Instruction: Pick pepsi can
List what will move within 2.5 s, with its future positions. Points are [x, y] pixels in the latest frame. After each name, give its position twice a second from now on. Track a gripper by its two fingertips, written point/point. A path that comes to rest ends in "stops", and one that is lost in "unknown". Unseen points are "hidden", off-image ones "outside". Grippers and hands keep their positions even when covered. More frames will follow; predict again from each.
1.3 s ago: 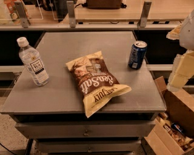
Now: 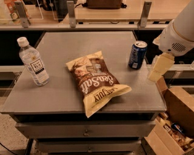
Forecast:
blue pepsi can: [138, 55] [138, 55] [138, 55] [137, 55] [135, 56] [133, 56]
robot gripper: [151, 82]/[154, 42] [148, 77]/[153, 38] [145, 72]/[151, 34] [142, 67]/[149, 34] [137, 65]/[144, 40] [133, 63]/[139, 46]

